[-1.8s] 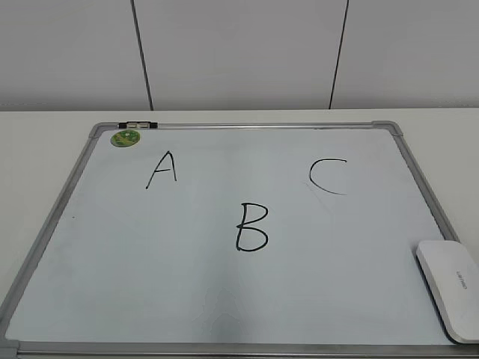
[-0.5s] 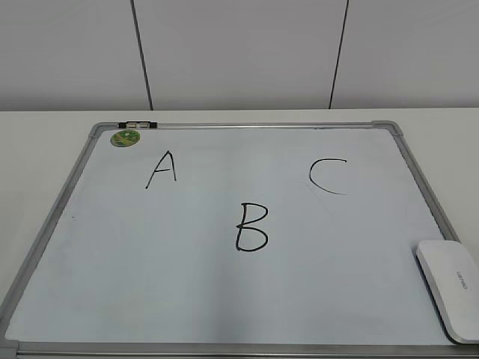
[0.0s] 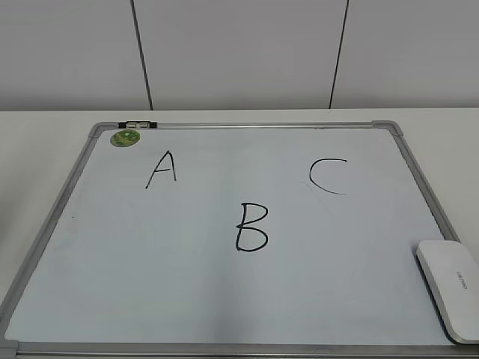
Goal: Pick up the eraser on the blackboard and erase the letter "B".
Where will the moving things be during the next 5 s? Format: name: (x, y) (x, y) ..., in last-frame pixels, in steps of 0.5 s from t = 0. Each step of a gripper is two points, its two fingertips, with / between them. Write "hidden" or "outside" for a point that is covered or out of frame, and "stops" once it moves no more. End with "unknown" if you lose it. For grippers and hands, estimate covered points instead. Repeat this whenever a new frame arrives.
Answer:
robot's left gripper: outside outside/(26, 159) (25, 191)/(61, 188) (46, 191)/(69, 189) (49, 194)/(67, 193) (52, 200)/(68, 198) (65, 201)/(66, 201) stops

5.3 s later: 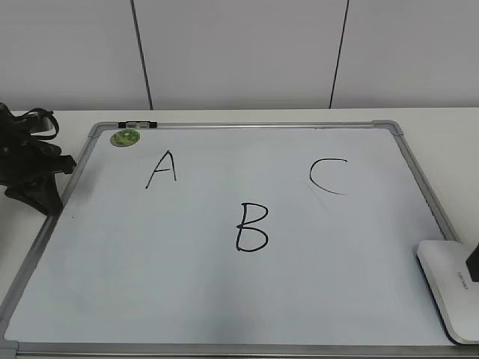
white board eraser: (457, 290) (457, 290) (457, 290) (457, 290) (457, 290) (457, 290) (459, 282) (441, 248) (378, 197) (298, 192) (282, 206)
robot's right gripper: (478, 279)/outside (449, 276)/outside (442, 295)/outside (440, 298)/outside (434, 294)/outside (436, 305)/outside (437, 301)/outside (435, 276)/outside (355, 208)/(396, 198) (275, 203)/(309, 190) (264, 222)/(295, 207)

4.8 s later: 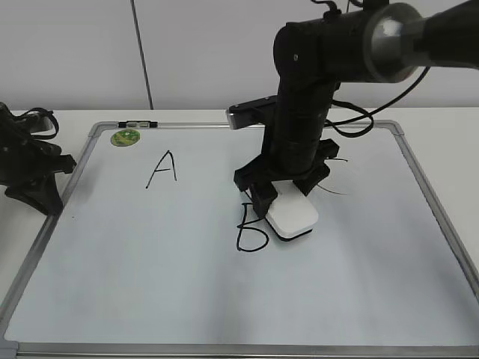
white board eraser: (280, 202) (286, 213) (266, 222) (227, 246) (213, 234) (221, 241) (229, 238) (268, 212) (280, 204) (232, 212) (238, 207)
robot's right gripper: (260, 214)/(292, 200) (267, 226)/(296, 210) (250, 236)/(279, 217) (205, 271)/(234, 243) (199, 249)/(228, 221) (207, 262)/(235, 234) (216, 254)/(245, 230) (255, 225)/(284, 208) (272, 216)/(302, 201) (212, 258)/(240, 233) (190, 201)/(217, 175)

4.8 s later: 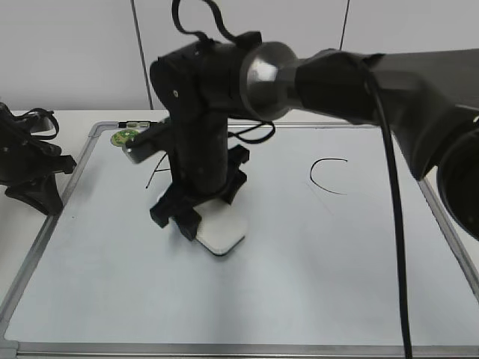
white board eraser: (204, 216) (290, 193) (377, 171) (431, 169) (437, 194) (427, 204) stops
robot's left gripper: (65, 201)/(66, 201) (65, 201)/(66, 201) (65, 201)/(66, 201) (65, 201)/(66, 201) (65, 201)/(66, 201) (65, 201)/(66, 201) (65, 201)/(66, 201) (63, 200)/(66, 200) (49, 143)/(69, 141) (14, 68)/(39, 66) outside
robot's right gripper: (192, 236)/(220, 210) (229, 149)/(259, 128) (377, 118)/(417, 106) (413, 193)/(455, 189) (416, 201)/(456, 200) (407, 213)/(446, 211) (401, 210)/(443, 208) (401, 180)/(444, 178) (409, 165)/(452, 162) (449, 130)/outside outside

